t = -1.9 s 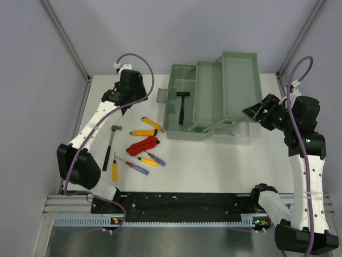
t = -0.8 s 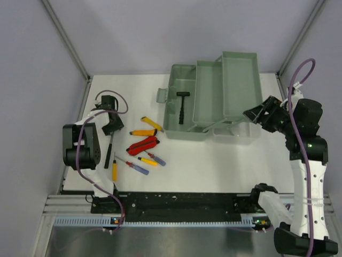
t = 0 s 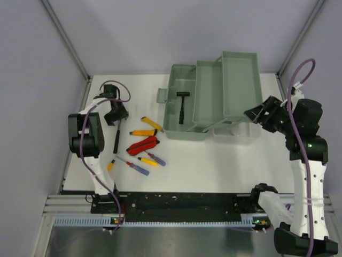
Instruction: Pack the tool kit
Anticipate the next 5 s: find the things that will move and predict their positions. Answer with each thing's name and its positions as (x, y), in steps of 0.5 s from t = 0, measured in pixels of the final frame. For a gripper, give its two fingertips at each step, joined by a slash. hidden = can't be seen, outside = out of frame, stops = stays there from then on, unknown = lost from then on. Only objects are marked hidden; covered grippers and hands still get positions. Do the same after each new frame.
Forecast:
claw hammer with black handle: (118, 132) (118, 132) (118, 128) (120, 126) (121, 124) (122, 124) (133, 111) (166, 98) (183, 99) (189, 101) (191, 105)
orange-handled screwdriver: (111, 164) (112, 168) (112, 166) (114, 167) (119, 166) stops
robot's left gripper: (114, 125)/(125, 119) (115, 138)/(122, 135) (120, 132)/(121, 132) (121, 131)/(122, 131) (122, 125)/(122, 125) (123, 130)/(123, 130) (133, 116)/(133, 116) (168, 100)/(168, 99) (184, 104)/(184, 104) (189, 102)/(190, 102) (190, 107)/(194, 105)

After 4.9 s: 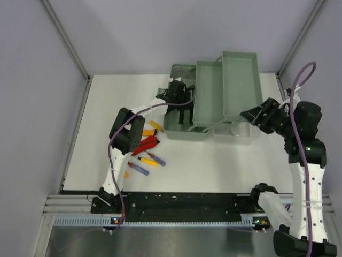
red utility knife: (144, 148) (144, 148) (144, 148) (144, 148) (144, 148) (144, 148) (143, 148) (141, 146) (139, 142) (139, 136) (186, 98)
robot's left gripper: (190, 107)/(193, 106) (189, 97)/(191, 97) (162, 97)/(170, 95) (128, 133)/(147, 129) (97, 118)/(118, 109) (58, 117)/(81, 103) (81, 108)/(104, 101) (84, 109)/(108, 102) (86, 109)/(110, 103) (87, 109)/(111, 103) (93, 106)/(116, 102)
robot's right gripper: (242, 113)/(250, 118) (242, 113)/(251, 118) (244, 114)/(253, 119) (229, 115)/(241, 114) (169, 131)/(179, 118) (148, 147)/(152, 133) (143, 152)/(145, 139) (141, 148)/(142, 141) (142, 144)/(142, 141) (140, 136)/(140, 134) (173, 92)/(176, 91)

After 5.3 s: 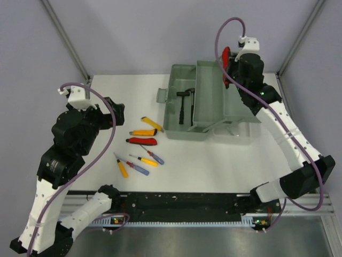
red utility knife: (226, 67) (231, 75) (228, 75) (228, 76) (228, 77) (228, 77) (228, 77) (228, 77) (228, 77) hidden hidden
robot's left gripper: (101, 107)/(123, 104) (115, 111)/(135, 109) (119, 113)/(139, 111) (119, 116)/(139, 114) (116, 121)/(136, 116) (90, 116)/(109, 105) (99, 121)/(114, 110) (100, 122)/(115, 111) (101, 122)/(116, 111) (99, 123)/(114, 112) (85, 121)/(101, 108)
robot's right gripper: (227, 68)/(230, 68) (232, 78)/(234, 79) (228, 74)/(230, 75) (230, 71)/(239, 75) (181, 98)/(192, 90) (149, 143)/(155, 130) (145, 149)/(149, 138) (144, 145)/(148, 135) (144, 143)/(146, 138) (145, 140)/(147, 135) (155, 106)/(159, 101)

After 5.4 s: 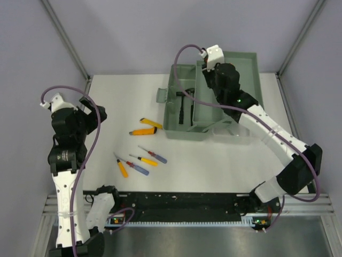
red utility knife: hidden (254, 74) hidden hidden hidden hidden (247, 77) hidden (247, 77) stops
robot's left gripper: (87, 121)/(102, 108) (91, 121)/(106, 109) (94, 121)/(109, 110) (113, 131)/(125, 121) (122, 139)/(133, 129) (123, 140)/(133, 130) (123, 140)/(133, 130) (126, 145)/(136, 134) (131, 136)/(139, 125) (137, 136)/(143, 127) (133, 134)/(136, 130)
robot's right gripper: (209, 71)/(215, 69) (241, 77)/(241, 77) (241, 74)/(245, 75) (231, 70)/(244, 70) (248, 72)/(261, 75) (244, 78)/(256, 80) (238, 76)/(248, 78) (199, 85)/(210, 79) (192, 106)/(202, 100) (197, 110)/(207, 104) (203, 107)/(215, 102)

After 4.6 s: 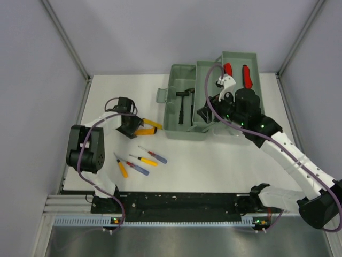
orange box cutter: (144, 131) (143, 134) (143, 130) (142, 123) (139, 126) (139, 126) (139, 127) (139, 128) (139, 125) (139, 118) hidden
robot's left gripper: (135, 136)/(142, 127) (133, 134)/(135, 130) (135, 133)/(137, 130) (137, 107)/(137, 107) (129, 123)/(139, 116) (130, 130)/(138, 122) (128, 131)/(135, 123) (130, 128)/(133, 125) (129, 117)/(132, 114) (130, 114)/(134, 111) (133, 118)/(137, 115)
robot's right gripper: (198, 111)/(208, 105) (204, 107)/(216, 101) (199, 111)/(211, 104) (185, 117)/(195, 108) (178, 123)/(188, 114) (182, 123)/(193, 114) (184, 125)/(196, 116) (185, 124)/(197, 116) (182, 128)/(193, 118) (150, 139)/(160, 122) (141, 134)/(150, 121)

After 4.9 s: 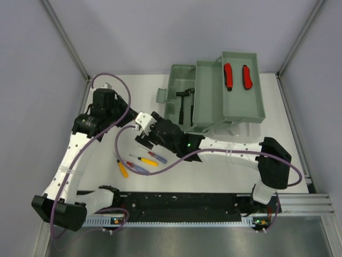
robot's left gripper: (133, 117)/(137, 114) (133, 118)/(137, 115) (123, 114)/(136, 104) (114, 109)/(129, 99) (119, 108)/(133, 99) (123, 109)/(137, 102) (125, 110)/(139, 102) (135, 121)/(149, 114) (146, 109)/(150, 108) (148, 118)/(148, 118) (147, 132)/(148, 131)
robot's right gripper: (141, 135)/(150, 121) (142, 126)/(145, 121) (146, 123)/(149, 118) (200, 81)/(206, 79) (233, 79)/(239, 79) (235, 78)/(240, 78) (233, 77)/(245, 78) (234, 68)/(248, 69) (228, 86)/(240, 86) (230, 87)/(243, 87) (231, 88)/(243, 89)

